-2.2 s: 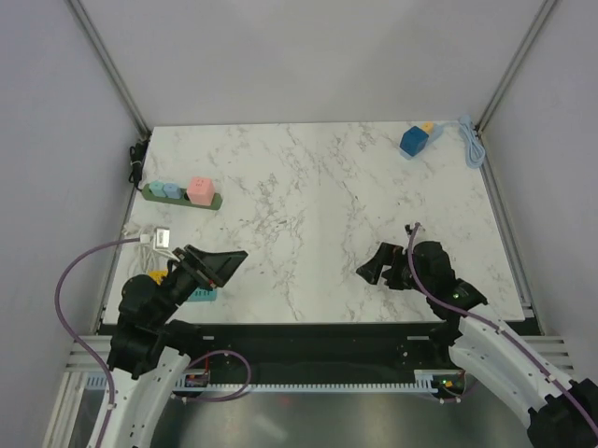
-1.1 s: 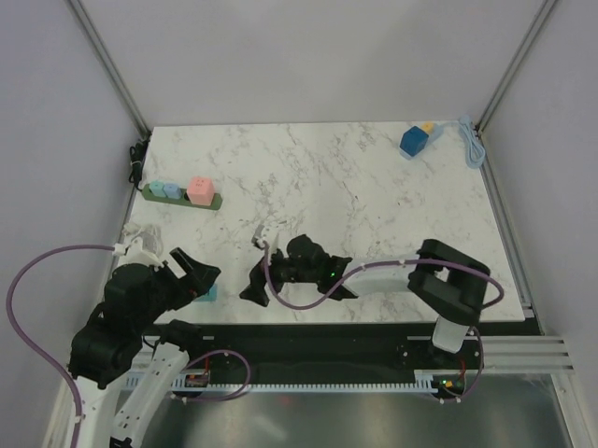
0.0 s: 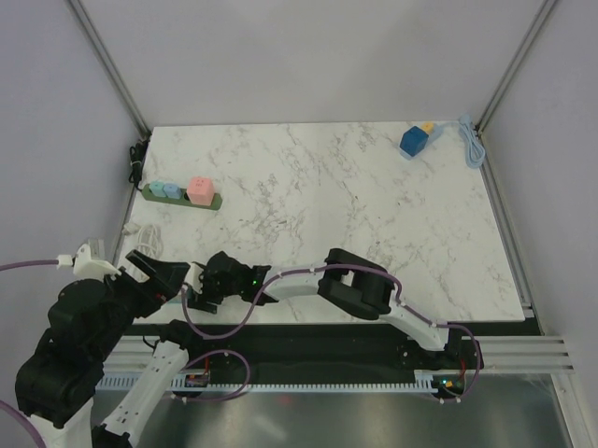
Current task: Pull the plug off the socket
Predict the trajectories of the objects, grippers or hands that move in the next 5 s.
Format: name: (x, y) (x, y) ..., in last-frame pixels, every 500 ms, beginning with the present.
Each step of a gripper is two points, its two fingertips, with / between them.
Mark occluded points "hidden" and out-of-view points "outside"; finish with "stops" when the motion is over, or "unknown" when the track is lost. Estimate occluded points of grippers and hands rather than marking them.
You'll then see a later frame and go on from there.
teal power strip: (187, 292) (189, 291) (205, 286) (233, 278) (246, 272) (252, 267) stops
yellow cube plug: hidden (163, 281) hidden (214, 266) (227, 261) (234, 256) stops
robot's left gripper: (163, 280)/(186, 262) (167, 282)/(191, 265) (171, 284)/(197, 267) (201, 279)/(223, 265) (213, 266)/(231, 255) (225, 256)/(233, 251) (230, 250)/(230, 250) (234, 250)/(234, 250) (235, 250)/(235, 250) stops
robot's right gripper: (194, 307)/(196, 284) (195, 301)/(196, 283) (216, 291)/(217, 273) (246, 287)/(248, 269) (258, 278)/(262, 261) (260, 276)/(264, 259) (270, 279)/(277, 252) (263, 278)/(271, 250) (245, 276)/(252, 247) (248, 272)/(255, 249) (248, 269)/(254, 250)

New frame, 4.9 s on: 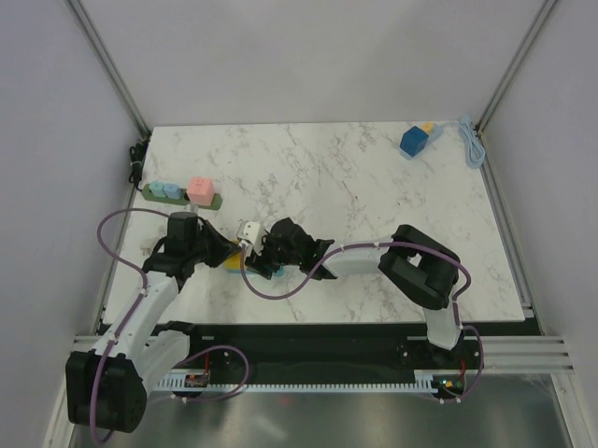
robot's left gripper: (239, 250)/(239, 250) (239, 249)/(239, 249) (240, 249)/(240, 249) (241, 249)/(241, 249) (240, 249)/(240, 249) (235, 256)/(243, 249) (241, 256)/(252, 248) (239, 255)/(253, 246) (228, 255)/(247, 244) (220, 260)/(248, 252) (217, 255)/(246, 251)
robot's right gripper: (248, 269)/(254, 250) (250, 268)/(256, 250) (251, 268)/(258, 250) (248, 267)/(255, 249) (248, 258)/(256, 240) (326, 223)/(344, 219) (357, 256)/(376, 253) (361, 258)/(387, 251) (316, 230)/(344, 218) (263, 267)/(278, 244) (263, 276)/(273, 258)

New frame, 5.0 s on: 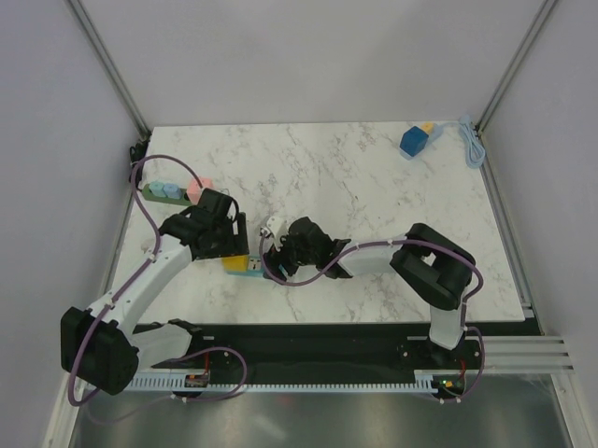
robot's left gripper: (216, 254)/(245, 251) (220, 258)/(248, 256) (224, 258)/(246, 256) (226, 258)/(247, 256) (225, 261)/(246, 259) (229, 266)/(250, 264) (229, 265)/(250, 263) (229, 265)/(249, 263) (221, 264)/(242, 261) stops
robot's right gripper: (264, 276)/(274, 258) (262, 275)/(271, 257) (260, 275)/(269, 257) (255, 273)/(266, 256) (257, 274)/(266, 264) (262, 262)/(276, 244) (263, 284)/(272, 260) (266, 283)/(271, 266) (258, 282)/(262, 266) stops

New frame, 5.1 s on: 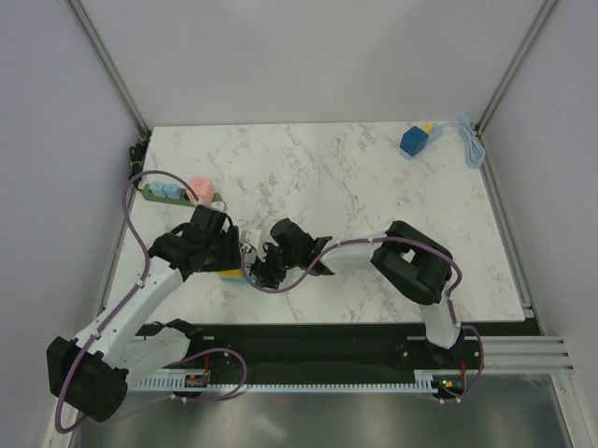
yellow cube plug: (230, 263) (231, 261) (229, 261) (235, 256) (281, 249) (335, 252) (349, 251) stops
robot's left gripper: (221, 265)/(242, 263) (222, 265)/(243, 261) (221, 265)/(242, 260) (210, 261)/(231, 254) (268, 249)/(284, 244) (325, 250)/(339, 246) (340, 250)/(353, 246) (329, 254)/(350, 248) (281, 247)/(309, 237) (248, 274)/(273, 255) (246, 273)/(267, 252)
robot's right gripper: (257, 285)/(260, 269) (257, 278)/(262, 262) (258, 274)/(264, 259) (255, 281)/(266, 259) (323, 210)/(351, 204) (356, 209)/(386, 210) (358, 208)/(388, 209) (354, 213)/(383, 213) (351, 215)/(380, 214) stops

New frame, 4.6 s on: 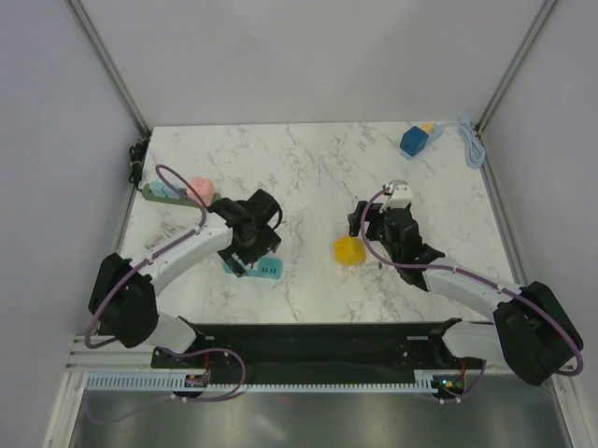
teal power strip: (252, 268) (252, 268) (251, 268) (226, 280) (201, 291) (195, 293) stops
yellow cube plug: (349, 251) (349, 251) (349, 251) (349, 251) (349, 251) (342, 251) (329, 251) stops
robot's left gripper: (247, 272)/(271, 251) (245, 273)/(264, 253) (245, 272)/(257, 258) (221, 288)/(230, 272) (189, 297)/(194, 281) (173, 286)/(187, 255) (178, 280)/(195, 250) (185, 279)/(205, 251) (184, 270)/(207, 245) (181, 264)/(204, 238) (182, 263)/(204, 237)
robot's right gripper: (349, 216)/(377, 215) (348, 216)/(376, 216) (345, 218)/(374, 217) (344, 219)/(371, 217) (342, 222)/(369, 220) (302, 229)/(327, 221) (269, 211)/(294, 200) (261, 216)/(285, 201) (245, 215)/(265, 198) (240, 217)/(257, 200) (225, 209)/(242, 189)

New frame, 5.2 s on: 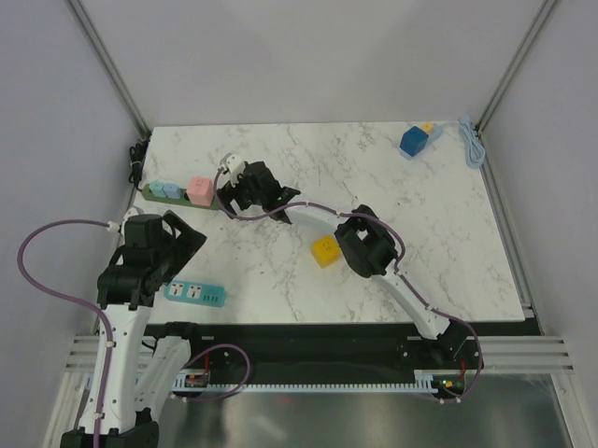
green power strip: (182, 198) (182, 198) (182, 198) (182, 198) (182, 198) (182, 198) (186, 202) (205, 217) (233, 241) (247, 254) (244, 251)
pink cube plug: (200, 190) (200, 190) (200, 190) (200, 190) (200, 190) (200, 191) (203, 196) (223, 213) (253, 234) (267, 248) (267, 246)
light blue plug: (172, 190) (172, 190) (172, 190) (172, 190) (172, 190) (172, 191) (177, 196) (197, 210) (225, 231) (236, 243) (237, 241)
mint plug: (157, 189) (157, 189) (157, 189) (157, 189) (157, 189) (157, 189) (162, 192) (179, 203) hidden (222, 238) (221, 236)
robot's left gripper: (181, 263)/(203, 237) (180, 257)/(202, 231) (181, 253)/(202, 227) (182, 252)/(203, 226) (185, 252)/(206, 226) (185, 251)/(206, 226) (187, 251)/(208, 226) (189, 251)/(209, 227) (195, 248)/(217, 225) (208, 247)/(227, 229) (193, 231)/(199, 219)
robot's right gripper: (219, 208)/(236, 189) (209, 215)/(224, 196) (202, 212)/(218, 195) (197, 206)/(212, 189) (195, 207)/(211, 187) (197, 203)/(209, 187) (202, 208)/(213, 192) (226, 226)/(238, 210) (253, 245)/(265, 230) (270, 261)/(282, 246) (270, 258)/(282, 243)

